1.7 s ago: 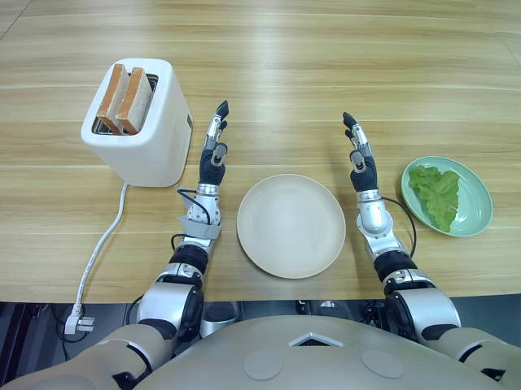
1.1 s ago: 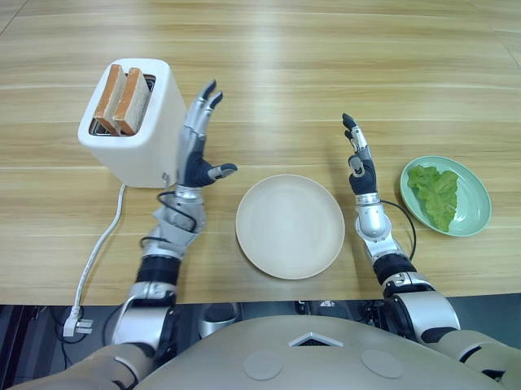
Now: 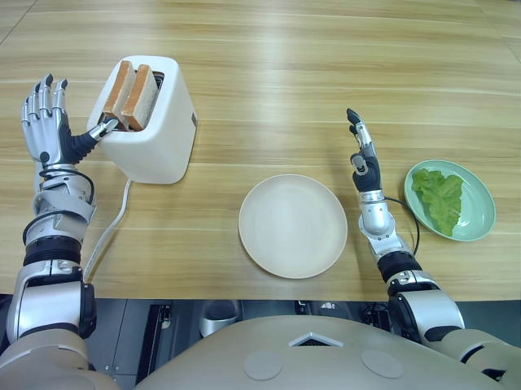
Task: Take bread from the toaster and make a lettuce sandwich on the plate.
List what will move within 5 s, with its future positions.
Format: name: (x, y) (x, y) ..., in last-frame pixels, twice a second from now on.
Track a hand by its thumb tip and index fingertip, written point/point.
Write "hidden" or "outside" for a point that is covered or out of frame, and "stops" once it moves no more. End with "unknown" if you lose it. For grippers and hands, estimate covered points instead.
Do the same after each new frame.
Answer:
white bread slice: (121, 97) (116, 91) (111, 85) (106, 79) (130, 71) (308, 227) (291, 225) (299, 224) stops
white bread slice: (141, 98) (144, 98) (148, 98) (151, 97) hidden (157, 98) stops
green lettuce leaf: (440, 198) (440, 199) (441, 200) (442, 201) (446, 203) (444, 202) (440, 196) (445, 195) (454, 187) (428, 174) (359, 198)
left robot hand: (117, 121)/(65, 80) (108, 108)/(67, 78) (98, 95)/(69, 76) (89, 82)/(72, 74) (81, 76)/(75, 54) (296, 206)/(293, 193) (278, 207)/(275, 197) (276, 225)/(273, 187) (268, 216)/(265, 159) (245, 197)/(232, 140) (203, 164)/(165, 105)
right robot hand: (356, 157)/(351, 127) (356, 157)/(352, 126) (357, 156)/(353, 125) (357, 156)/(354, 124) (370, 151)/(370, 115) (417, 164)/(440, 106) (436, 193)/(466, 159) (447, 205)/(476, 187) (460, 201)/(469, 191) (434, 181)/(444, 168) (370, 200)/(374, 188)

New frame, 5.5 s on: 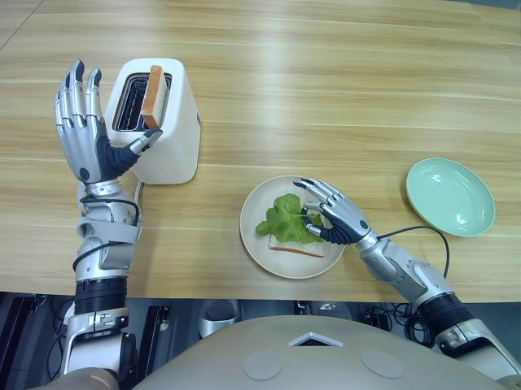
white bread slice: (155, 99) (155, 99) (152, 100) (133, 61) (249, 152) (283, 195) (288, 218) (289, 216) (291, 219) (293, 214) (293, 212)
green lettuce leaf: (289, 221) (284, 230) (284, 230) (285, 231) (285, 232) (283, 231) (280, 228) (279, 227) (282, 229) (284, 226) (284, 224)
left robot hand: (160, 131)/(98, 69) (173, 124)/(130, 81) (154, 114)/(135, 99) (121, 76)/(95, 61) (225, 147)/(216, 127) (268, 178)/(265, 161) (287, 192)/(285, 180) (288, 189)/(283, 178) (254, 166)/(245, 121) (242, 214)/(241, 188) (238, 284)/(244, 270)
right robot hand: (305, 219)/(304, 208) (316, 245)/(309, 194) (325, 244)/(320, 185) (329, 235)/(330, 172) (339, 236)/(339, 165) (330, 257)/(318, 187) (316, 282)/(290, 214) (306, 287)/(281, 230) (306, 287)/(282, 235) (331, 250)/(320, 222) (348, 277)/(340, 263)

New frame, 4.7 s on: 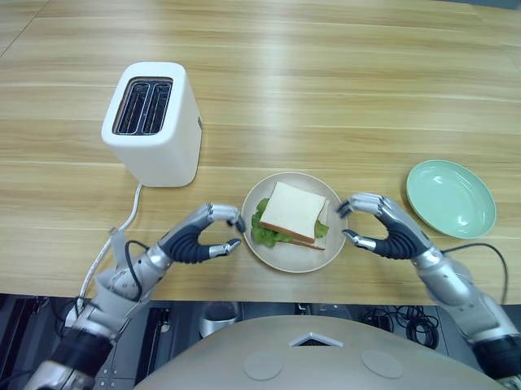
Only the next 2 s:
white bread slice: (300, 221) (300, 221) (288, 177) (287, 158) (285, 138)
white bread slice: (293, 212) (292, 212) (282, 170) (279, 149) (276, 128)
green lettuce leaf: (285, 224) (284, 224) (275, 183) (273, 162) (271, 141)
round beige plate: (294, 223) (294, 223) (282, 175) (279, 154) (276, 133)
left robot hand: (240, 241)/(243, 229) (237, 312)/(245, 297) (268, 232)/(272, 220) (236, 192)/(253, 172) (203, 152)/(233, 123)
right robot hand: (344, 232)/(339, 214) (351, 308)/(341, 296) (306, 232)/(301, 222) (333, 192)/(322, 175) (360, 153)/(343, 128)

